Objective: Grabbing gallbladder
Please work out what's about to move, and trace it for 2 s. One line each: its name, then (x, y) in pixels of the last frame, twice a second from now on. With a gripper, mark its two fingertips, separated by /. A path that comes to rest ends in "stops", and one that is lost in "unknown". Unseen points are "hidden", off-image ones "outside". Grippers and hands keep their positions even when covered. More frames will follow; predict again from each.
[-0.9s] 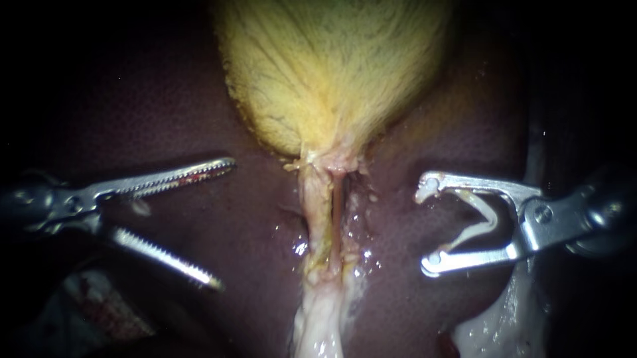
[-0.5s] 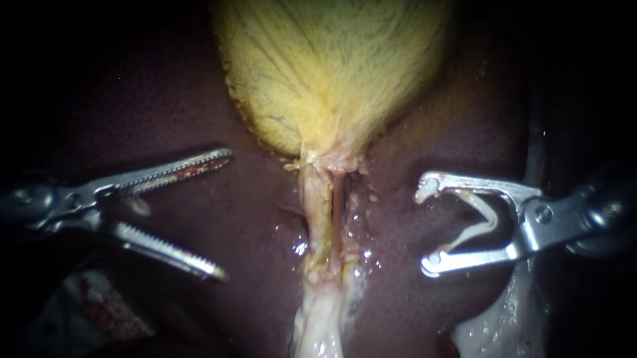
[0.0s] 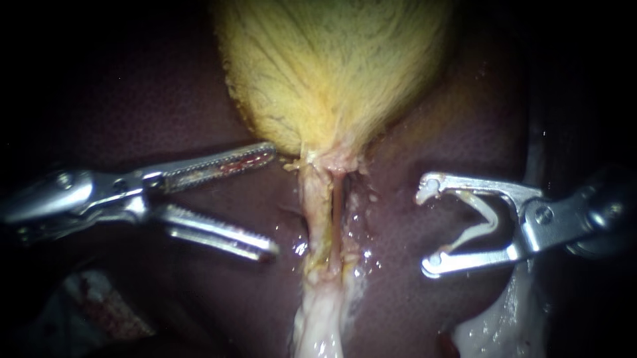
left gripper: (275, 150)/(275, 252) (284, 119)/(295, 206) (308, 108)/(330, 176) (324, 123)/(338, 158) (327, 136)/(328, 147)

